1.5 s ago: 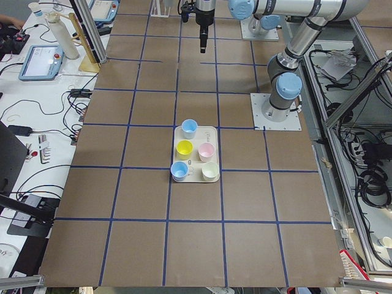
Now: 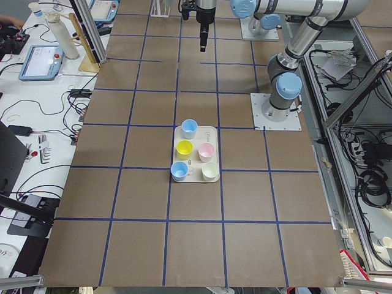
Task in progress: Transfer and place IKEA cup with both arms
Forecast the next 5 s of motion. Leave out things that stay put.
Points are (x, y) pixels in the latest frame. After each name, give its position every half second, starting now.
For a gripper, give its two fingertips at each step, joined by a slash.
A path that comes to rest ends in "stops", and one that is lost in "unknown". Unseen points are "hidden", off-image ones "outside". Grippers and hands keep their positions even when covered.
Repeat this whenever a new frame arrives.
robot's right gripper: outside outside outside outside outside outside outside outside (168, 3)/outside (169, 3)/outside outside

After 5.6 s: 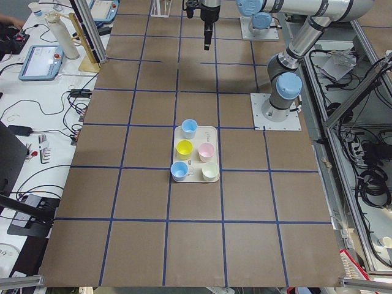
robot's left gripper: (207, 51)/(207, 39) (205, 52)/(205, 39) (203, 50)/(202, 36) (199, 40)/(197, 22) (197, 15)/outside outside outside outside outside outside outside
robot's right gripper: outside outside (188, 1)/outside outside outside outside outside outside outside outside outside

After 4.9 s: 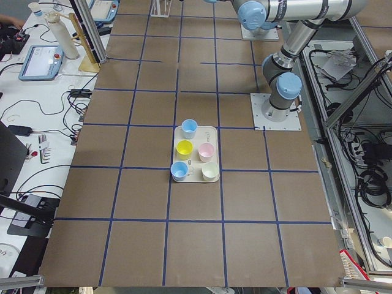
grey plastic cup: hidden hidden (189, 45) (195, 70) (202, 95) (205, 110) (207, 119) (208, 123) (209, 126) (209, 129) (210, 130)
robot's left gripper: outside (184, 8)/(184, 7) (187, 43)/(187, 42) (192, 72)/(192, 71) (202, 91)/(203, 90) (207, 108)/(208, 107) (209, 116)/(209, 116) (212, 121)/(212, 120) (212, 123)/(212, 123) (211, 126)/(211, 125) (210, 128)/(211, 124)
robot's right gripper: outside outside (203, 0)/(214, 2) (195, 6)/outside outside outside outside outside stops

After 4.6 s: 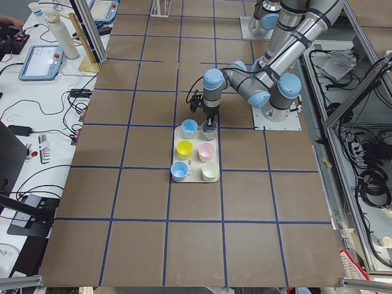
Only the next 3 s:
robot's left gripper: (211, 126)/(211, 125) (210, 129)/(211, 123) (210, 128)/(212, 116) (206, 116)/(208, 101) (195, 95)/(196, 80) (188, 67)/(190, 53) (190, 53)/(193, 40)

